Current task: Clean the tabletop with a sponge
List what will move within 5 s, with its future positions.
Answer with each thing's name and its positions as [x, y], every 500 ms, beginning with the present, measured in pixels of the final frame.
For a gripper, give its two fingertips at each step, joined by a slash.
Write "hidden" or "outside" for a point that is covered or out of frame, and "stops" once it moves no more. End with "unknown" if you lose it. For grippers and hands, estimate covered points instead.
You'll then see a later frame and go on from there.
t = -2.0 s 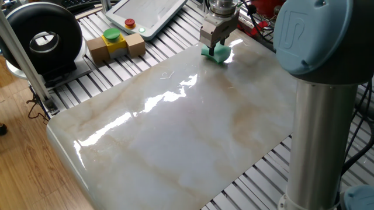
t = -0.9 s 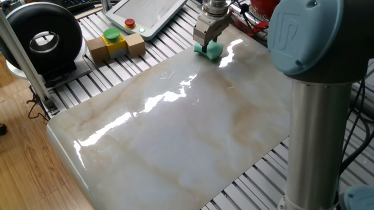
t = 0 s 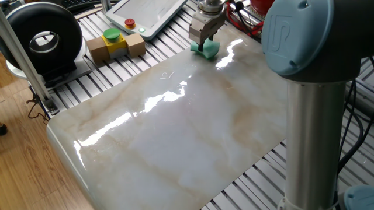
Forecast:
green sponge: [205, 48] [205, 48] [201, 50] [198, 51] [195, 52] [194, 53] [193, 54] [192, 55] [191, 55] stops
gripper: [205, 46]/[206, 45] [204, 46]/[205, 45] [202, 46]/[203, 45] [197, 48]/[198, 47] [194, 49]/[195, 48] [193, 50]/[194, 49] [192, 51]/[193, 50] [192, 52]/[193, 51] [191, 52]/[192, 51] [189, 53]/[190, 52] [187, 53]/[188, 52]

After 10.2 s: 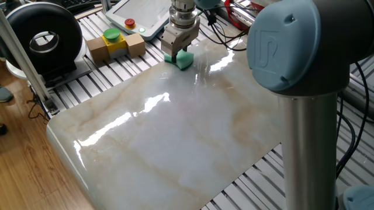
green sponge: [179, 59] [178, 60] [177, 61] [175, 62] [174, 63] [171, 65] [170, 66] [168, 67] [167, 68] [165, 69] [162, 71]
gripper: [179, 57]/[180, 56] [178, 58]/[179, 57] [176, 59]/[177, 58] [174, 61]/[175, 60] [171, 62]/[173, 62] [169, 64]/[171, 64] [168, 66]/[169, 65] [166, 67]/[168, 66] [164, 68]/[166, 67] [162, 69]/[164, 68] [160, 71]/[162, 70]

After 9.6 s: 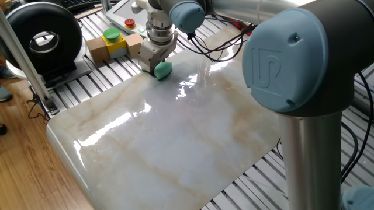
green sponge: [158, 70] [158, 70] [159, 70] [157, 71] [156, 72] [154, 74] [151, 76] [147, 79] [142, 82] [138, 85] [133, 89]
gripper: [157, 69]/[158, 68] [157, 68]/[159, 67] [157, 70]/[159, 69] [156, 71]/[157, 70] [154, 71]/[155, 70] [152, 73]/[153, 72] [148, 75]/[150, 74] [144, 79]/[146, 78] [140, 81]/[142, 80] [136, 84]/[137, 83] [131, 88]/[133, 87]

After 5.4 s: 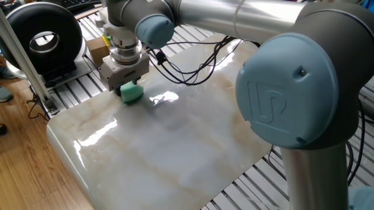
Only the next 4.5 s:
green sponge: [128, 92] [127, 94] [134, 85] [143, 68] [151, 57] [160, 48] [165, 46] [167, 46] [164, 46] [164, 45]
gripper: [126, 90]/[128, 90] [126, 93]/[128, 92] [134, 83]/[136, 82] [142, 68]/[143, 66] [150, 56]/[152, 54] [159, 47]/[160, 46] [165, 45]/[166, 44] [166, 45]/[167, 44] [163, 45]/[164, 44] [160, 44]/[162, 42]

